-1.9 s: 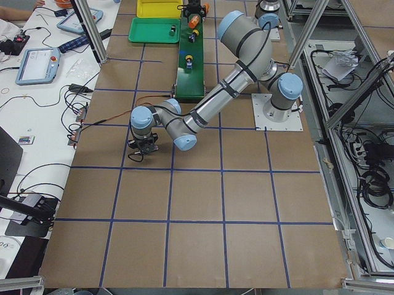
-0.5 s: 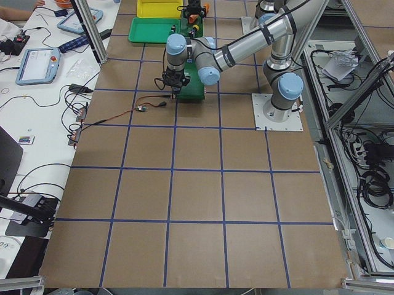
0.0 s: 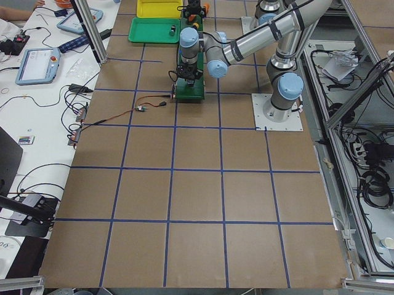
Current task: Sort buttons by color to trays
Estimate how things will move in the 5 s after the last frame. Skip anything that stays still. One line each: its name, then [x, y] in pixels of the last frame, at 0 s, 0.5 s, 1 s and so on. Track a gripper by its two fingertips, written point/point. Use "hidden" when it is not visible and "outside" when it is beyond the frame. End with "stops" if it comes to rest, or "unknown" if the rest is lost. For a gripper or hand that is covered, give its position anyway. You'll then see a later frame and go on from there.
green push button: [191, 82] [191, 81] [191, 80] [191, 78] [191, 76] [191, 73] [191, 71] [191, 68] [191, 66] [192, 63] [192, 61]
yellow push button: [194, 28] hidden hidden hidden hidden [175, 7] hidden hidden hidden hidden hidden
robot's left gripper: [194, 82]/[187, 80] [198, 84]/[186, 82] [192, 77]/[176, 73] [186, 73]/[172, 65] [184, 75]/[170, 65] [180, 76]/[169, 64] [177, 74]/[169, 60] [177, 61]/[171, 48] [186, 53]/[180, 40] [183, 49]/[182, 36] [185, 50]/[186, 38]
robot's right gripper: [202, 24]/[190, 25] [202, 25]/[190, 25] [201, 25]/[190, 25] [197, 26]/[193, 26] [189, 21]/[185, 21] [180, 11]/[175, 10] [179, 5]/[175, 6] [181, 5]/[174, 5] [183, 3]/[174, 3] [187, 4]/[176, 3] [191, 14]/[179, 13]

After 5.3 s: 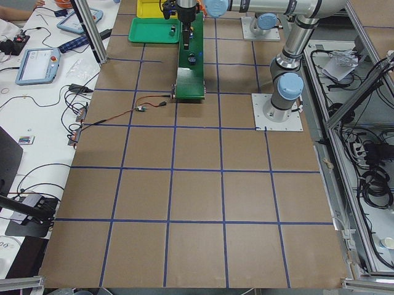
green push button: [192, 59] [192, 57] [192, 54] [192, 52] [192, 50] [192, 48] [192, 46] [192, 44] [192, 42] [192, 39] [192, 37]
yellow push button: [190, 33] [190, 31] [190, 29] [190, 27] [189, 25] [181, 18] [172, 9] [170, 8] [168, 10] [165, 12] [165, 12]
robot's left gripper: [186, 50]/[187, 38] [184, 52]/[184, 39] [184, 49]/[184, 36] [189, 46]/[189, 34] [197, 44]/[198, 32] [197, 39]/[197, 27] stops
robot's right gripper: [196, 20]/[184, 21] [199, 25]/[187, 26] [199, 26]/[187, 26] [198, 26]/[187, 26] [193, 25]/[189, 25] [180, 16]/[176, 16] [174, 8]/[169, 8] [174, 6]/[170, 5] [177, 2]/[167, 1] [188, 1]/outside [198, 8]/[186, 8]

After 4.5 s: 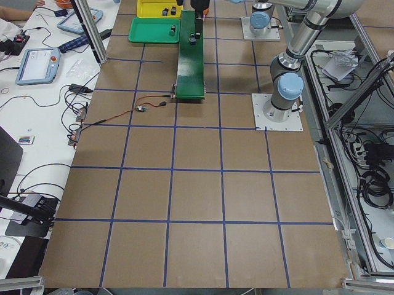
green push button: [192, 39] [192, 37] [192, 35] [192, 34] [192, 31] [191, 28] [182, 27] [171, 26] [161, 26] stops
robot's right gripper: [188, 1]/[176, 0] [198, 8]/[186, 8] [199, 16]/[186, 17] [201, 22]/[188, 23] [199, 27]/[187, 27] [197, 29]/[187, 29] [188, 25]/[183, 25] [167, 18]/[162, 18] [165, 16]/[158, 14] [171, 5]/[160, 3] outside

